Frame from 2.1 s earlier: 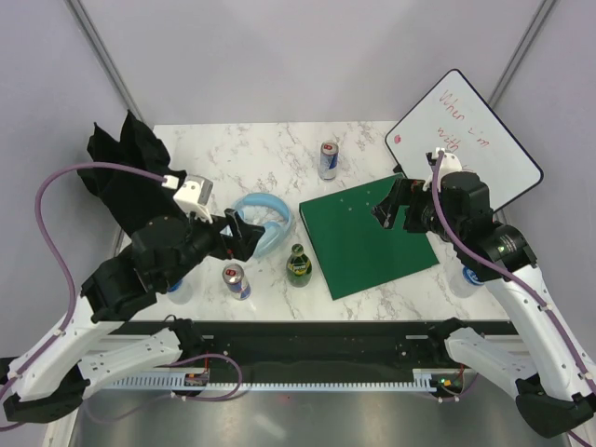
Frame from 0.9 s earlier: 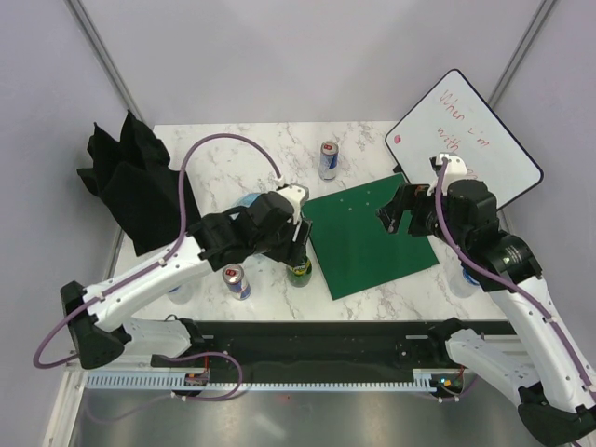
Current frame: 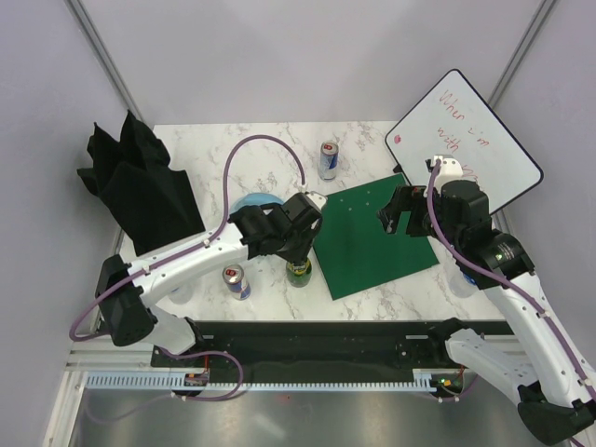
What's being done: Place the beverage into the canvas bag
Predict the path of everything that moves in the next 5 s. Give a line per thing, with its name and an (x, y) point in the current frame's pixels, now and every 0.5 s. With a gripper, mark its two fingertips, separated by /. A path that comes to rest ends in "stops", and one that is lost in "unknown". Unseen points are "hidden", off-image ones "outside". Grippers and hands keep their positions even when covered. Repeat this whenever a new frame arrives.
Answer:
green glass bottle: (298, 266) (298, 266) (286, 261) (257, 187) (185, 140) hidden hidden hidden hidden hidden hidden
robot's left gripper: (291, 250)/(304, 257) (293, 252)/(302, 256) (285, 247)/(294, 252) (252, 179)/(264, 180) (172, 125)/(185, 124) (140, 113)/(153, 112) (107, 117)/(120, 115) (103, 136)/(115, 133) (112, 154)/(123, 150) (118, 165)/(129, 161) (125, 171)/(135, 167)

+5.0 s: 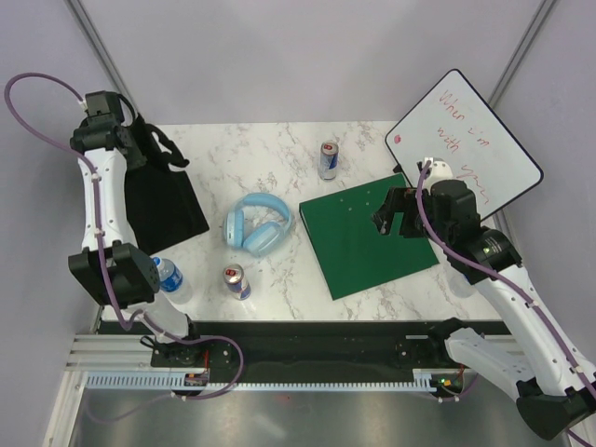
robot's left gripper: (125, 171)/(135, 167) (119, 154)/(129, 149) (138, 177)/(147, 173) (146, 183)/(154, 178) (149, 188)/(158, 184) (148, 187)/(159, 181) (144, 189)/(163, 179) (138, 182)/(163, 168) (125, 167)/(155, 150) (123, 143)/(155, 127) (191, 176)/(225, 174)
robot's right gripper: (373, 216)/(404, 215) (373, 213)/(405, 212) (373, 213)/(404, 211) (375, 214)/(407, 213) (379, 214)/(411, 213) (380, 211)/(413, 211) (382, 210)/(416, 210) (384, 209)/(417, 209) (385, 209)/(419, 209) (380, 208)/(413, 209) (375, 209)/(407, 210)

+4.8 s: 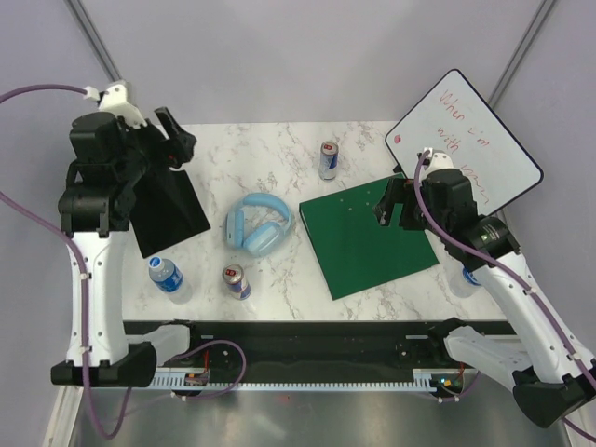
blue and silver drink can: (237, 281) (237, 281) (237, 281) (237, 281) (237, 281) (237, 281) (237, 281) (239, 256) hidden hidden hidden
robot's left gripper: (160, 146)/(194, 138) (200, 224)/(233, 224) (210, 263)/(241, 266) (220, 274)/(252, 278) (220, 271)/(252, 272) (220, 279)/(250, 280) (229, 280)/(247, 281) (230, 262)/(251, 262) (220, 193)/(243, 193) (155, 129)/(179, 124) (117, 141)/(142, 133)
robot's right gripper: (375, 209)/(408, 210) (372, 210)/(403, 211) (370, 211)/(402, 212) (369, 210)/(400, 212) (370, 208)/(400, 210) (372, 208)/(402, 209) (371, 208)/(402, 209) (372, 207)/(402, 209) (371, 206)/(401, 208) (368, 205)/(397, 207) (364, 206)/(393, 208)

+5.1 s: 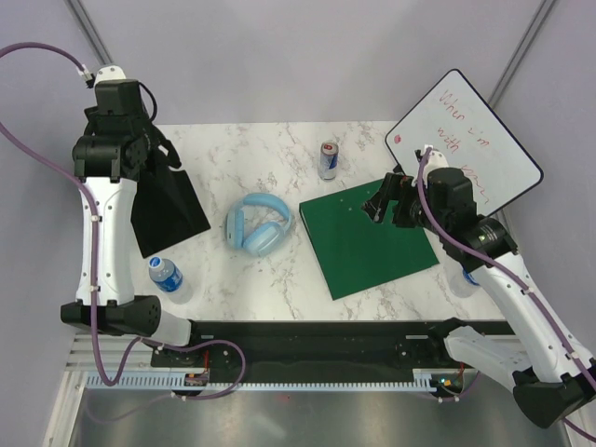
robot's left gripper: (117, 144)/(141, 136) (115, 152)/(140, 144) (108, 154)/(132, 146) (115, 152)/(137, 145) (127, 157)/(148, 150) (127, 160)/(147, 152) (128, 162)/(147, 153) (128, 169)/(146, 159) (131, 178)/(149, 169) (132, 179)/(149, 170) (129, 179)/(153, 166)

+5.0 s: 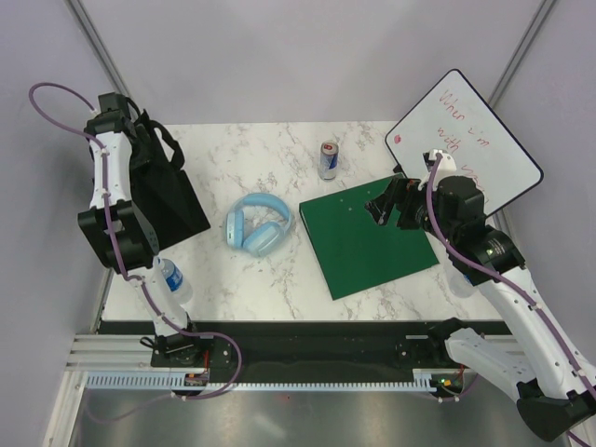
blue and silver drink can: (328, 160) (328, 160) (328, 160) (328, 160) (328, 160) (328, 160) (328, 160) (329, 162) (286, 158) (208, 144) (133, 133)
robot's left gripper: (129, 179)/(154, 166) (117, 157)/(144, 142) (132, 129)/(163, 116) (239, 129)/(271, 130) (297, 147)/(324, 153) (322, 148)/(347, 157) (320, 146)/(343, 154) (327, 147)/(342, 152) (315, 134)/(332, 140) (222, 89)/(244, 90) (108, 113)/(132, 106)
robot's right gripper: (367, 204)/(396, 204) (369, 205)/(399, 206) (371, 206)/(402, 207) (373, 208)/(404, 208) (375, 208)/(407, 207) (376, 207)/(407, 207) (378, 206)/(410, 206) (378, 205)/(411, 205) (377, 205)/(409, 205) (377, 206)/(409, 205) (374, 208)/(404, 207)

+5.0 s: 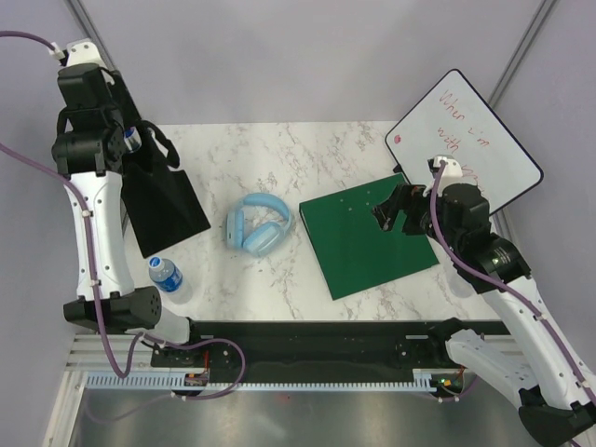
blue and silver drink can: (128, 134) (136, 135) (141, 140) hidden hidden hidden hidden hidden hidden hidden hidden
robot's left gripper: (105, 114)/(129, 107) (118, 127)/(138, 119) (125, 135)/(143, 128) (121, 151)/(138, 142) (113, 156)/(131, 147) (110, 158)/(129, 149) (119, 172)/(136, 163) (120, 172)/(138, 163) (124, 180)/(141, 171) (124, 183)/(145, 172) (119, 174)/(145, 159)

